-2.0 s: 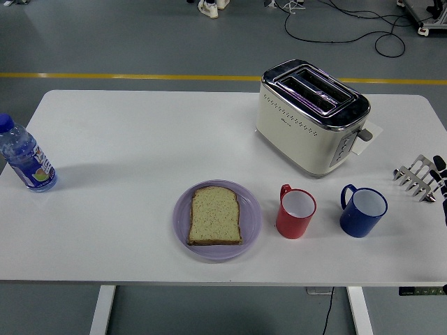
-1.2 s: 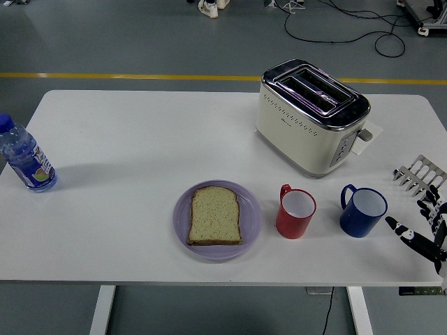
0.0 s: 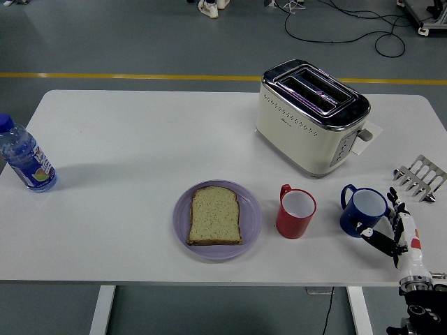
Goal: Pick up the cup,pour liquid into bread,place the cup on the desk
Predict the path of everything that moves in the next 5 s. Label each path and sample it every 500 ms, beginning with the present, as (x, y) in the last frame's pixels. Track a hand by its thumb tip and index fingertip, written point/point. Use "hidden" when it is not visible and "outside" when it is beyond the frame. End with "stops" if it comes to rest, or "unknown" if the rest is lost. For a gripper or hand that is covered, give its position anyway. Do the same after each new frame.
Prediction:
blue mug: (363, 211) (363, 211) (363, 211) (363, 211) (363, 211) (363, 211) (363, 211) (367, 206) (373, 188) (358, 164) (313, 147)
black and white robot hand: (358, 225)/(391, 188) (344, 216)/(384, 184) (342, 214)/(382, 184) (342, 214)/(379, 186) (343, 216)/(376, 189) (341, 213)/(370, 187) (340, 209)/(369, 186) (345, 203)/(372, 184) (350, 186)/(380, 167) (333, 165)/(365, 141) (289, 155)/(318, 122)

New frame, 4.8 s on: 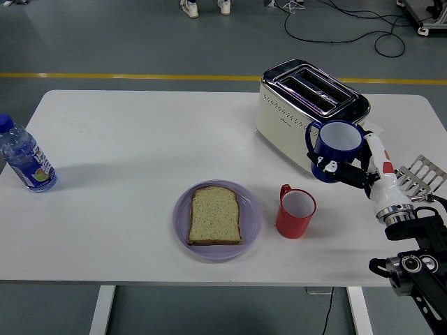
blue mug: (335, 150) (281, 142) (257, 142) (242, 157) (229, 164) (225, 162) (228, 156) (254, 128) (310, 100) (368, 102) (407, 123)
black and white robot hand: (309, 154)/(340, 126) (258, 155)/(284, 116) (242, 164)/(247, 122) (239, 179)/(226, 140) (233, 183)/(210, 149) (231, 180)/(205, 149) (234, 172)/(209, 145) (252, 150)/(241, 111) (293, 117)/(309, 73) (346, 107)/(378, 78) (382, 120)/(422, 105)

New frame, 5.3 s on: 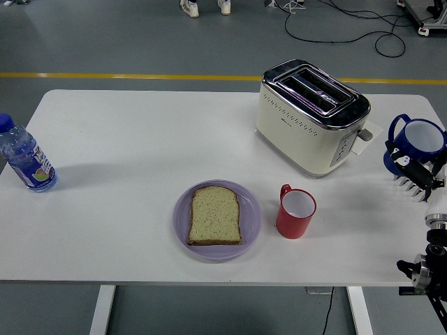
blue mug: (414, 146) (411, 176) (404, 197) (397, 205) (385, 206) (377, 208) (371, 208) stops
black and white robot hand: (388, 144)/(427, 130) (386, 172)/(423, 158) (379, 192)/(414, 177) (373, 200)/(406, 184) (361, 202)/(392, 185) (353, 205)/(384, 187) (347, 205)/(379, 187) (348, 204)/(379, 183) (349, 204)/(380, 180) (349, 204)/(381, 179) (352, 199)/(385, 173)

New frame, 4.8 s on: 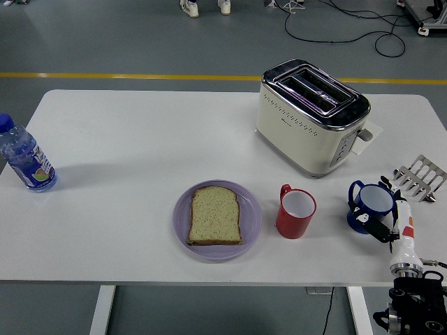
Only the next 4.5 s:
black and white robot hand: (350, 203)/(382, 177) (355, 194)/(389, 167) (365, 161)/(409, 129) (405, 128)/(419, 113) (434, 131)/(432, 124) (443, 139)/(436, 133) (446, 146)/(445, 140) (446, 155)/(446, 148) (446, 158)/(446, 152) (446, 158)/(445, 152)

